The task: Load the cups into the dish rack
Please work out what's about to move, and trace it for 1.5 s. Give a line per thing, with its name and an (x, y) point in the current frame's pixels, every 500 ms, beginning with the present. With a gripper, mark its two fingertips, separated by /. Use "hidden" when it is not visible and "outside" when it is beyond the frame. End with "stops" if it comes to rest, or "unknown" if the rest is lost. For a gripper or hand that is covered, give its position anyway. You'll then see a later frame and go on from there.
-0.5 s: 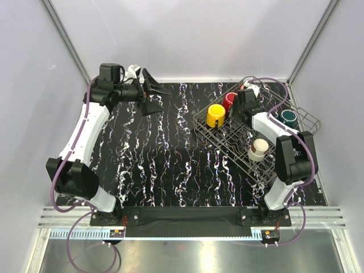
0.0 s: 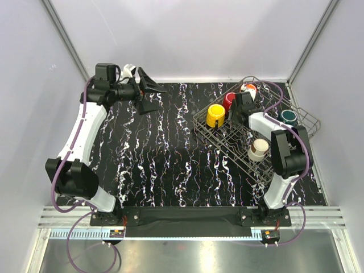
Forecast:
robot's left gripper: (160, 107)/(166, 91) (159, 108)/(165, 92) (158, 114)/(164, 98) (156, 121)/(162, 106)

